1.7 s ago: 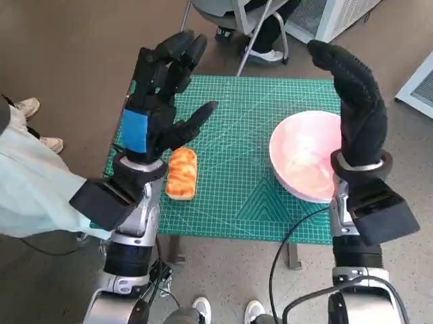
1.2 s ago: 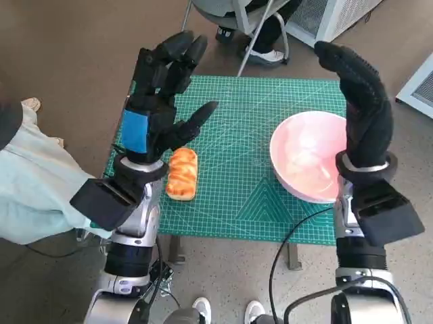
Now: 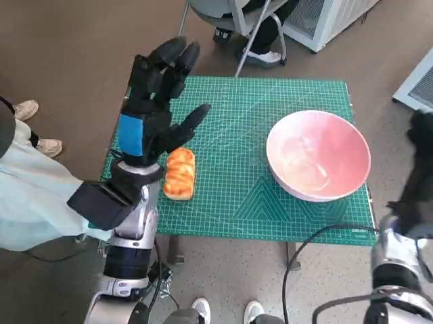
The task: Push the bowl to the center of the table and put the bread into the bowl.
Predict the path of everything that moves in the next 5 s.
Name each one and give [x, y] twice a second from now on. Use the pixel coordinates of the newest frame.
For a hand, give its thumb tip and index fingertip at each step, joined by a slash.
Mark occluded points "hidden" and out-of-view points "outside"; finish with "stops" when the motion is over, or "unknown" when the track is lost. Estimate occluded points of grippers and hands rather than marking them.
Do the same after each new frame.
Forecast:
pink bowl: [320, 157] [309, 156] [296, 154] [277, 147] [266, 142] stops
hand on the left: [208, 107]/[196, 45] [205, 106]/[193, 45] [197, 110]/[185, 51] [182, 116]/[168, 58] [170, 124]/[155, 68] [160, 138]/[159, 87] [151, 153]/[168, 109] [154, 163]/[176, 122] [161, 169]/[183, 131] [165, 170]/[187, 138] [169, 172]/[193, 144]
hand on the right: [432, 128]/[415, 115] [404, 136]/[378, 125] [383, 127]/[355, 118] [375, 106]/[345, 97] [360, 93]/[332, 86] [363, 76]/[327, 64] [371, 58]/[325, 38] [381, 76]/[315, 44] [390, 99]/[307, 55] [389, 104]/[308, 60] [390, 108]/[311, 63]

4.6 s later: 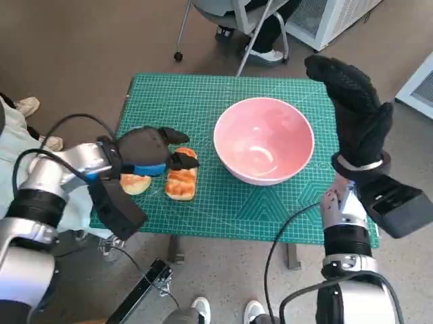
long ridged bread: [181, 174] [184, 173] [188, 173] [188, 175] [182, 167] [192, 113] [237, 105] [265, 111] [260, 128] [257, 151] [263, 157]
hand on the left: [166, 170]/[188, 139] [170, 172]/[195, 145] [175, 174]/[200, 148] [176, 177]/[199, 154] [167, 171]/[191, 147] [169, 126]/[199, 95] [215, 117]/[249, 83] [245, 121]/[281, 91] [243, 134]/[276, 111] [232, 138]/[269, 111] [203, 132]/[242, 79]
hand on the right: [388, 105]/[308, 61] [391, 108]/[312, 64] [392, 113]/[315, 68] [391, 116]/[314, 70] [392, 114]/[316, 69] [395, 114]/[319, 68] [396, 116]/[320, 69] [398, 119]/[322, 70] [404, 123]/[328, 71] [406, 124]/[331, 71] [401, 122]/[326, 71]

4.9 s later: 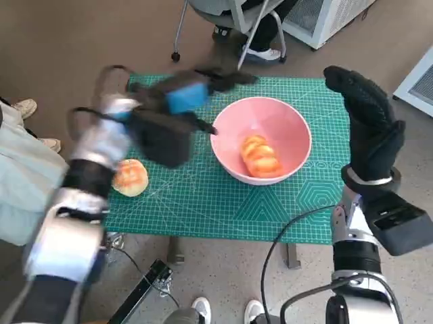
round bread bun: [135, 176] [135, 176] [135, 176] [135, 176] [135, 176] [136, 175] [138, 173] [154, 117] [208, 69] [256, 105] [251, 122]
hand on the left: [215, 132]/[256, 79] [153, 134]/[189, 82] [129, 148]/[161, 98] [128, 166]/[156, 123] [128, 183]/[154, 148] [129, 189]/[154, 159] [130, 186]/[156, 160] [140, 132]/[170, 99] [200, 92]/[236, 54] [246, 124]/[277, 89] [245, 115]/[255, 70]
hand on the right: [401, 122]/[327, 71] [399, 120]/[324, 71] [396, 115]/[317, 69] [396, 113]/[314, 68] [398, 113]/[316, 68] [399, 113]/[317, 67] [401, 113]/[318, 67] [396, 113]/[315, 67] [394, 112]/[313, 67] [397, 113]/[315, 67] [401, 113]/[320, 64]

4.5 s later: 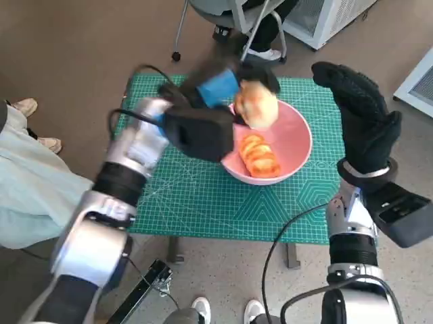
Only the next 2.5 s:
round bread bun: [256, 105] [251, 122] [246, 139] [242, 152] stops
hand on the left: [246, 124]/[277, 89] [245, 115]/[255, 70] [243, 106]/[233, 51] [233, 95]/[214, 22] [210, 111]/[197, 43] [207, 111]/[199, 40]
hand on the right: [397, 113]/[315, 67] [401, 113]/[320, 64] [404, 114]/[324, 60] [407, 110]/[327, 52] [396, 103]/[316, 46] [388, 101]/[308, 46]

